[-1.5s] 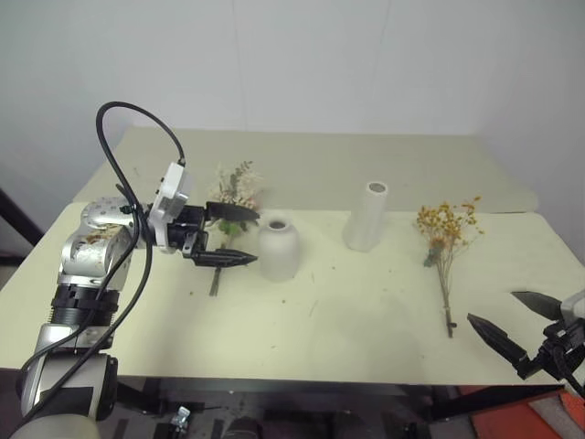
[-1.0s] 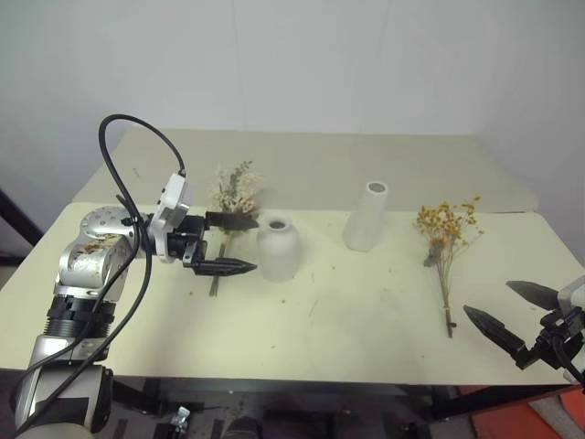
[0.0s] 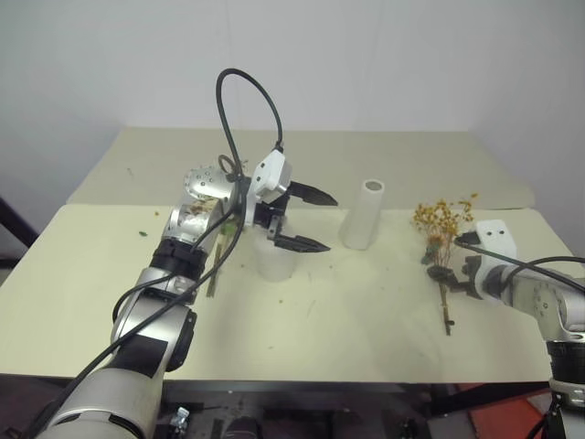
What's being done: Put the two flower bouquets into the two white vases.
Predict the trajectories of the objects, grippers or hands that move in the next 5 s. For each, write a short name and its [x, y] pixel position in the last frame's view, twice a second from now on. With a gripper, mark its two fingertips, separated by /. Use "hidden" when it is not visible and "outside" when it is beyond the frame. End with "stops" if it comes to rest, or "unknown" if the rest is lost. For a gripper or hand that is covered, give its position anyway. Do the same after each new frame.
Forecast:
yellow flower bouquet: [442, 249] [470, 167] [498, 85] [459, 38] [423, 49] [410, 77] [398, 107] [384, 146] [378, 157] [380, 161] [381, 161]
left gripper: [338, 204]/[331, 249] [329, 197]/[324, 242] [319, 191]/[317, 235] [302, 193]/[302, 236] [289, 191]/[292, 234] [282, 195]/[286, 238] [275, 194]/[280, 237] [277, 193]/[282, 237] [248, 173]/[262, 210] [181, 174]/[207, 188] [203, 215]/[219, 222]
right gripper: [428, 271]/[454, 241] [446, 201]/[466, 179] [464, 131]/[477, 118] [426, 81]/[436, 80] [390, 84]/[398, 87] [379, 112]/[386, 115] [367, 134]/[379, 136] [346, 153]/[376, 151] [353, 176]/[387, 168] [377, 219]/[411, 202] [360, 259]/[390, 233]

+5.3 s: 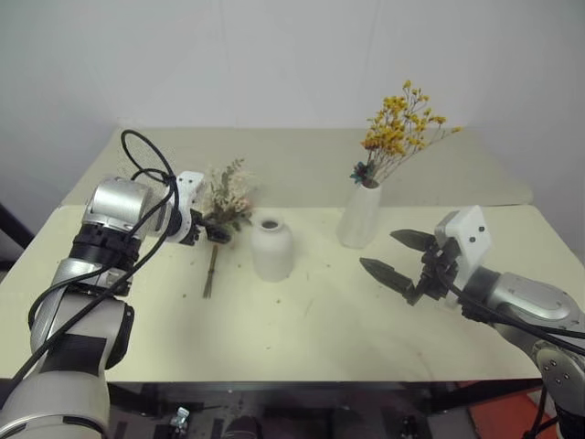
pink and white flower bouquet: [223, 218] [225, 217] [226, 201] [217, 126] [232, 72] [234, 57] [246, 84] [258, 108] [261, 120] [264, 132] [250, 153]
left gripper: [221, 228]/[230, 239] [227, 235]/[235, 243] [230, 225]/[236, 230] [227, 165]/[230, 169] [253, 116]/[257, 118] [259, 107]/[263, 108] [268, 134]/[272, 136] [277, 155]/[281, 162] [277, 166]/[282, 182] [277, 178]/[283, 201] [267, 192]/[276, 221]
right gripper: [359, 258]/[389, 233] [353, 256]/[384, 233] [349, 255]/[381, 233] [346, 258]/[379, 238] [344, 255]/[378, 236] [344, 250]/[378, 231] [345, 246]/[379, 229] [346, 246]/[381, 229] stops

